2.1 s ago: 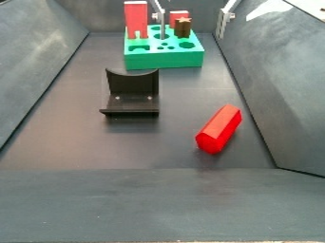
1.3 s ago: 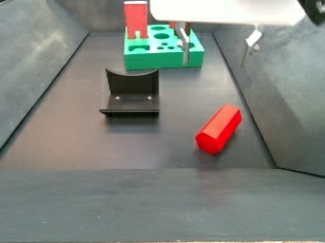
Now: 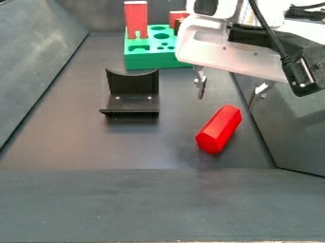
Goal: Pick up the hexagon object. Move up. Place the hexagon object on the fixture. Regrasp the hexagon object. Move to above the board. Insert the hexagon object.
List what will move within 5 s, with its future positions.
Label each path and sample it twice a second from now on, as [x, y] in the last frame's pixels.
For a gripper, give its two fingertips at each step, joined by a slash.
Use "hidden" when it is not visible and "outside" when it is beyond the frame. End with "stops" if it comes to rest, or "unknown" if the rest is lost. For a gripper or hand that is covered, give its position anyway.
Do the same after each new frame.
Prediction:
red hexagonal prism: [219, 129] [219, 129] [218, 128] [218, 127] [218, 126] [221, 120] [224, 107] [228, 89] [236, 65] [227, 44] [208, 28]
gripper: [203, 98]/[245, 108] [205, 111]/[246, 122] [203, 119]/[242, 132] [212, 123]/[229, 129] [213, 121]/[230, 127] [213, 119]/[230, 125] [218, 102]/[237, 108] [221, 86]/[240, 92] [227, 65]/[248, 71] [227, 40]/[250, 45] [200, 28]/[222, 30]

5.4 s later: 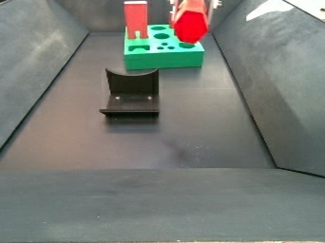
red hexagonal prism: [192, 15] [171, 11] [156, 23] [141, 26] [133, 35] [133, 56] [132, 76] [131, 84] stops
gripper: [182, 21]/[202, 23] [162, 16]/[181, 19] [145, 23]/[164, 25] [130, 22]/[150, 24] [120, 21]/[139, 22] [123, 44]/[141, 43] [123, 75]/[139, 74] [123, 79]/[139, 79] [110, 70]/[147, 70] [105, 44]/[145, 45] [103, 14]/[146, 12]

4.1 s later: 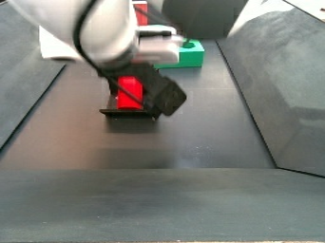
gripper: [109, 67]/[146, 66] [103, 37]/[145, 37] [105, 8]/[147, 6] [106, 8]/[148, 5] [106, 11]/[149, 6] [106, 11]/[150, 6] [106, 9]/[151, 6] [106, 7]/[151, 4] [110, 28]/[154, 24] [114, 57]/[154, 54] [116, 78]/[153, 75]

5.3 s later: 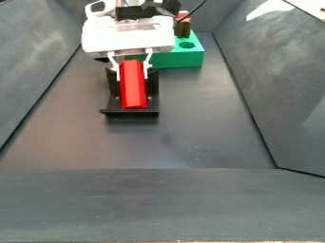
red hexagonal prism: [133, 85] [146, 71] [157, 46] [168, 17] [178, 0] hidden hidden hidden hidden hidden hidden
gripper: [123, 82]/[145, 80] [136, 69]/[154, 67] [148, 46]/[167, 43] [157, 14]/[178, 12] outside outside outside outside outside outside outside

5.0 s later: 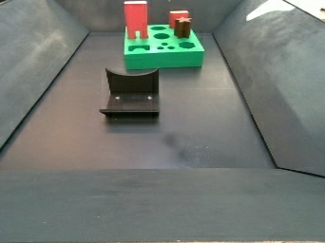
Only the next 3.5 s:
red hexagonal prism: hidden [184, 3] [186, 15] [188, 21] [188, 26] stops
gripper: outside outside [179, 7]/[192, 8] [181, 15]/[194, 17] [182, 19]/[194, 21] [183, 21]/[195, 23] [182, 21]/[194, 23] [182, 25]/[194, 26]

